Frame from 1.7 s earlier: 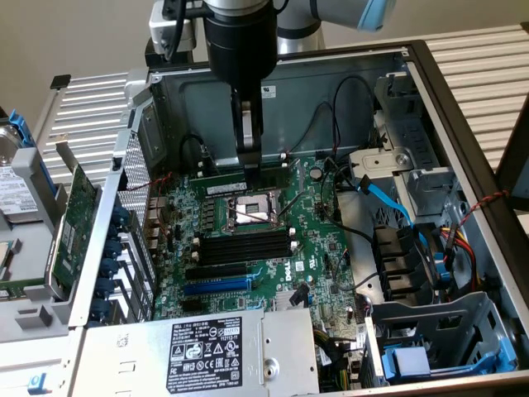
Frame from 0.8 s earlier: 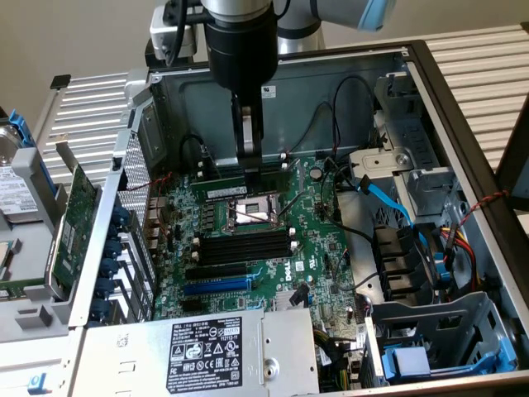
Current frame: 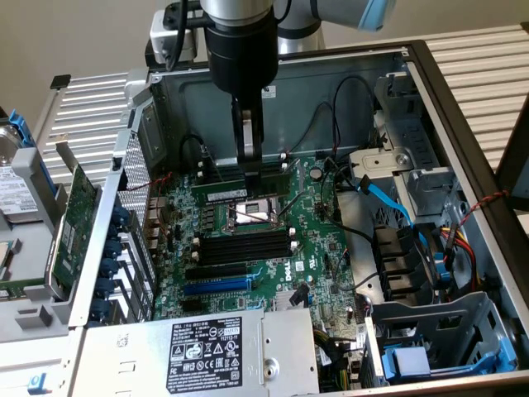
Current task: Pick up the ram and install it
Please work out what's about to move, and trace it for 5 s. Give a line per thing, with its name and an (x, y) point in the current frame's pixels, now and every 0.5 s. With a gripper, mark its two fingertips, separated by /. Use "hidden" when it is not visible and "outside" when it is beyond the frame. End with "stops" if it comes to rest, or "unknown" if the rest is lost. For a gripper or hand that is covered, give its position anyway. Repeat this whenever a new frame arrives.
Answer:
green RAM stick: (241, 191) (241, 192) (241, 193) (241, 194) (241, 196) (240, 197) (239, 199) (239, 201) (239, 203) (239, 206) (240, 210)
black two-finger gripper: (254, 190)/(253, 186) (253, 191)/(253, 187) (253, 192)/(253, 188) (253, 193)/(253, 189) (253, 195)/(253, 191) (252, 196)/(252, 192) (251, 198)/(251, 194) (251, 200)/(251, 196) (251, 203)/(251, 199) (252, 206)/(252, 202) (252, 210)/(252, 206)

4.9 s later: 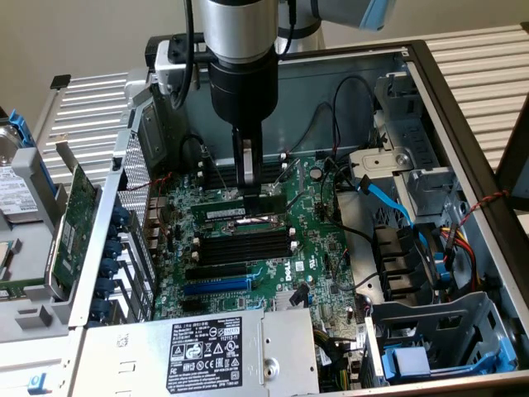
green RAM stick: (240, 209) (240, 212) (241, 214) (242, 217) (242, 220) (243, 222) (243, 224) (243, 226) (243, 228) stops
black two-finger gripper: (252, 209)/(252, 205) (253, 212)/(253, 208) (253, 214)/(253, 210) (254, 217)/(254, 213) (254, 220)/(254, 216) (254, 223)/(254, 219) (255, 225)/(255, 221) (255, 226)/(255, 222) (255, 229)/(255, 224) stops

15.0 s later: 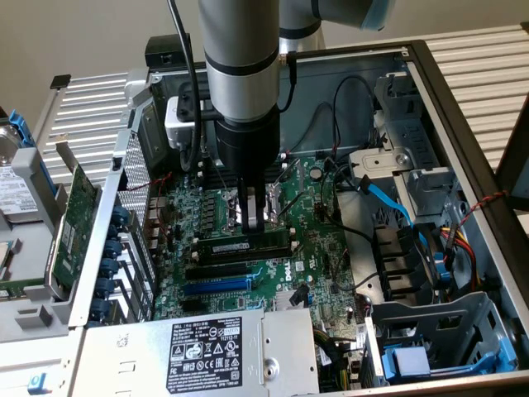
black two-finger gripper: (255, 245)/(255, 241) (255, 248)/(255, 238) (255, 249)/(254, 235) (255, 245)/(254, 232) (253, 243)/(252, 230) (252, 242)/(251, 230) (251, 240)/(250, 231) (249, 239)/(248, 233) stops

